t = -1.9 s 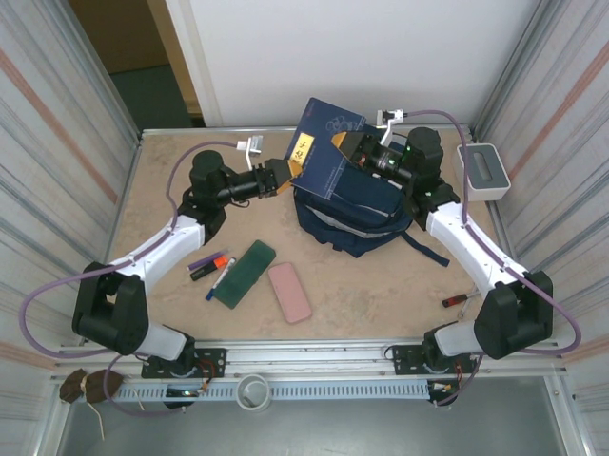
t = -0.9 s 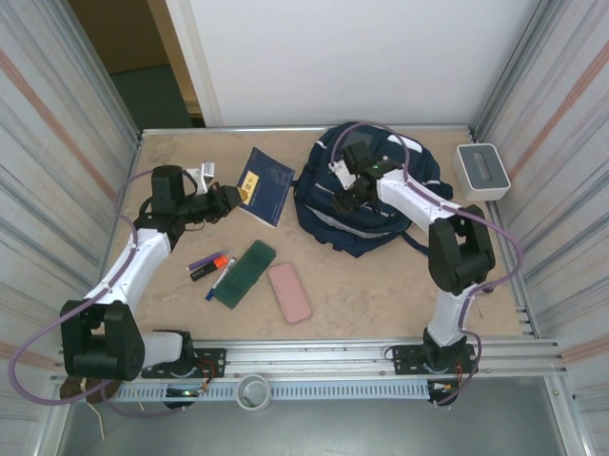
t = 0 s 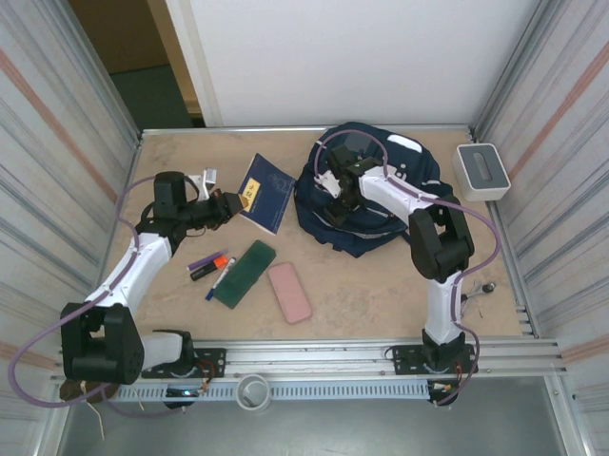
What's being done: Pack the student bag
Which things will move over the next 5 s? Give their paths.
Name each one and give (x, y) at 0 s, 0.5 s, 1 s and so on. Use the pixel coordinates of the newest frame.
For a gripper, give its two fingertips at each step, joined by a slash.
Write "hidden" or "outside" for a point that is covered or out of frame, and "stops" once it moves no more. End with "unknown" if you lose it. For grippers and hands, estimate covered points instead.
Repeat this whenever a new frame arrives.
blue book with yellow label: (265, 194) (284, 205) (307, 204) (333, 197) (345, 197) hidden hidden hidden hidden hidden hidden
robot's left gripper: (246, 205)/(248, 204) (260, 213)/(261, 212) (292, 226)/(293, 225) (322, 194)/(323, 193) (325, 197)/(334, 190) (266, 210)/(284, 204) (270, 200)/(288, 193) (298, 212)/(312, 207) (319, 235)/(332, 233) (364, 251)/(378, 255) (283, 215)/(302, 217)
robot's right gripper: (336, 217)/(351, 203) (345, 195)/(346, 195) (358, 151)/(359, 151) (348, 155)/(348, 154) (344, 160)/(344, 160) (345, 183)/(347, 182) (383, 190)/(406, 196) (392, 201)/(413, 213) (394, 203)/(413, 214) (391, 171)/(409, 179) (381, 188)/(402, 195)

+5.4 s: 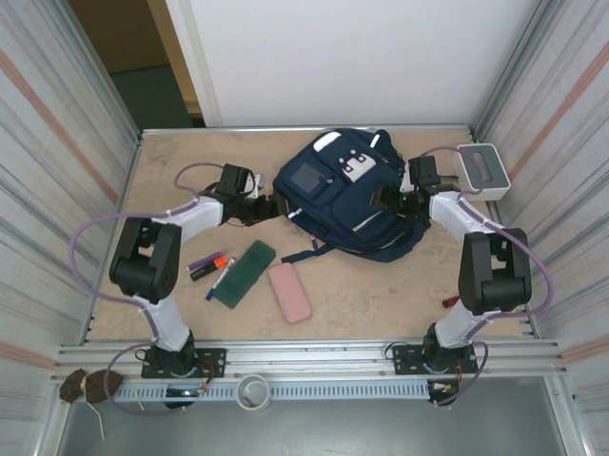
navy backpack: (352, 195) (354, 192) (346, 180) (344, 177) (344, 177) (344, 177) (344, 178) (336, 179) (328, 179) stops
robot's left gripper: (269, 216)/(286, 210) (287, 212)/(297, 208) (295, 215)/(296, 215) (298, 208)/(298, 207) (297, 208)/(298, 208) (298, 208)/(298, 208) (297, 209)/(297, 209) (283, 208)/(284, 208) (260, 202)/(272, 198) (307, 208)/(316, 224) (318, 219)/(320, 225)
robot's right gripper: (376, 203)/(395, 210) (373, 199)/(393, 203) (356, 166)/(376, 168) (345, 196)/(367, 193) (327, 246)/(343, 242) (322, 225)/(336, 224) (335, 224)/(336, 223) (363, 233)/(364, 233) (351, 233)/(352, 233) (340, 235)/(341, 235) (339, 236)/(340, 236)

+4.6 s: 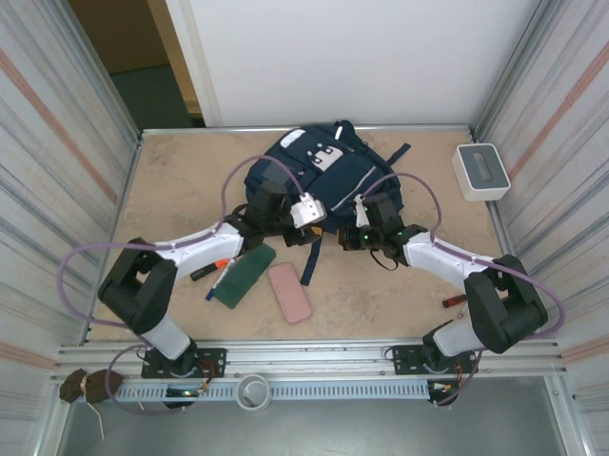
navy backpack: (325, 179) (325, 179) (322, 180) (320, 181) (316, 181) (311, 182) (308, 184) (306, 184) (305, 186) stops
robot's left gripper: (312, 212)/(319, 230) (319, 222)/(319, 223) (310, 216)/(311, 220) (323, 221)/(324, 232) (316, 222)/(316, 223) (299, 214)/(301, 226) (320, 223)/(321, 232) (305, 224)/(305, 225) (309, 220)/(312, 237) (317, 224)/(317, 225) (303, 217)/(305, 230)
robot's right gripper: (339, 235)/(341, 235) (342, 235)/(343, 235) (353, 233)/(355, 233) (340, 232)/(341, 233) (354, 235)/(356, 236) (348, 234)/(349, 234) (335, 238)/(336, 238) (348, 235)/(349, 236) (337, 236)/(338, 236) (343, 232)/(344, 232) (343, 232)/(344, 232)

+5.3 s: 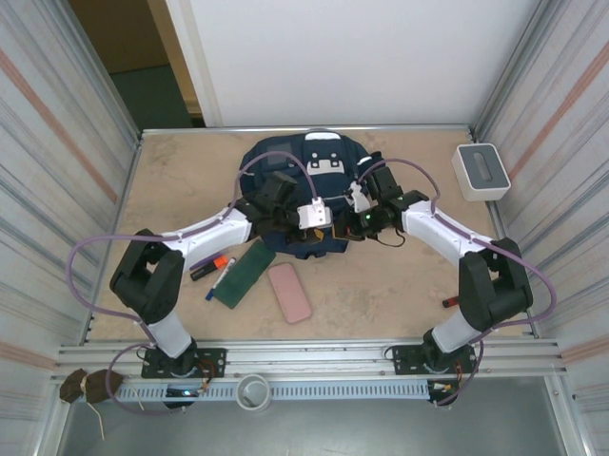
navy backpack: (305, 192) (307, 193) (309, 196) (309, 198) (309, 198) (311, 196) (314, 193) (316, 192) (324, 184) (323, 179) (317, 177)
robot's left gripper: (320, 222)/(321, 235) (310, 219)/(310, 221) (304, 219)/(305, 233) (319, 228)/(319, 236) (313, 212)/(317, 235) (327, 227)/(328, 229) (315, 221)/(315, 222) (315, 224)/(315, 226) (309, 220)/(310, 227) (275, 209)/(288, 218) (300, 201)/(315, 206)
robot's right gripper: (333, 234)/(334, 234) (349, 228)/(350, 228) (345, 228)/(346, 228) (343, 229)/(344, 229) (344, 228)/(345, 228) (346, 227)/(348, 227) (363, 215)/(365, 216) (377, 183)/(391, 196) (384, 208)/(387, 210) (361, 231)/(372, 236) (377, 184)/(386, 189)

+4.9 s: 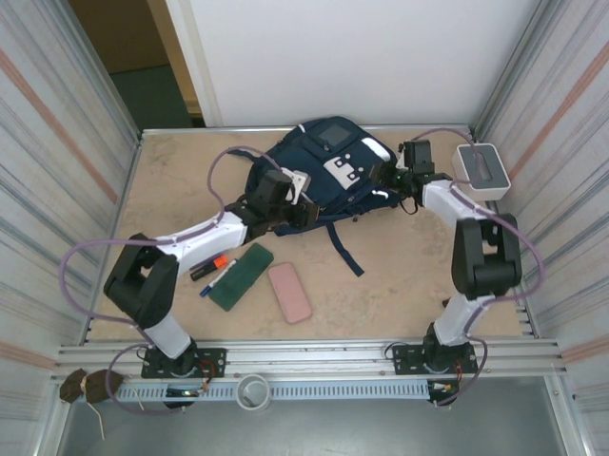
navy backpack: (320, 176) (307, 180) (290, 193) (290, 192) (291, 191) (291, 191) (291, 191) (290, 192) (289, 194) (295, 196) (310, 194)
robot's left gripper: (299, 205)/(314, 210) (270, 203)/(285, 205) (275, 209)/(296, 215) (296, 219)/(311, 225) (298, 217)/(312, 223) (300, 218)/(303, 219) (300, 216)/(301, 217) (289, 215)/(290, 215) (274, 210)/(275, 210) (290, 211)/(290, 211) (281, 202)/(281, 202)
robot's right gripper: (375, 174)/(387, 180) (356, 211)/(361, 213) (331, 224)/(341, 226) (333, 226)/(341, 228) (334, 226)/(342, 228) (336, 225)/(343, 228) (338, 226)/(345, 228) (340, 227)/(347, 230) (347, 222)/(361, 228) (330, 233)/(346, 243) (358, 216)/(358, 216)

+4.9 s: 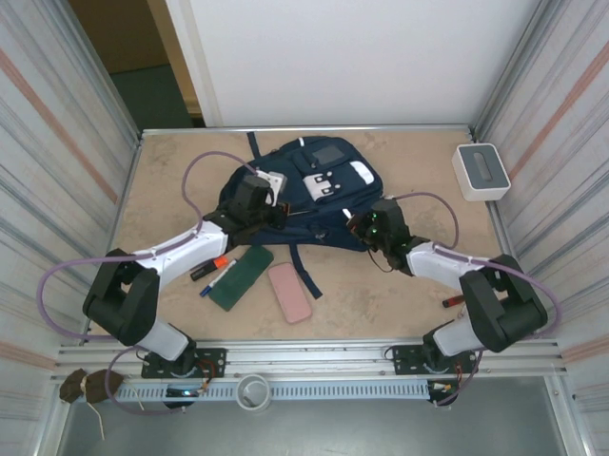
navy backpack: (304, 195) (332, 190) (341, 188) (344, 189) (347, 190) (348, 192) (348, 196) (353, 201) (354, 202) stops
robot's left gripper: (284, 205)/(285, 205) (272, 193)/(272, 193) (304, 203)/(304, 203) (313, 210)/(314, 210) (317, 212)/(317, 212) (288, 208)/(289, 209) (291, 211)/(291, 211) (322, 229)/(322, 229) (323, 229)/(323, 229) (290, 217)/(290, 218) (295, 221)/(301, 223)
robot's right gripper: (353, 221)/(353, 222) (379, 214)/(379, 214) (382, 197)/(397, 207) (347, 228)/(367, 242) (344, 223)/(357, 233) (372, 227)/(373, 227) (380, 220)/(383, 222) (378, 211)/(395, 220) (376, 217)/(389, 223) (395, 218)/(397, 219) (392, 218)/(403, 224)

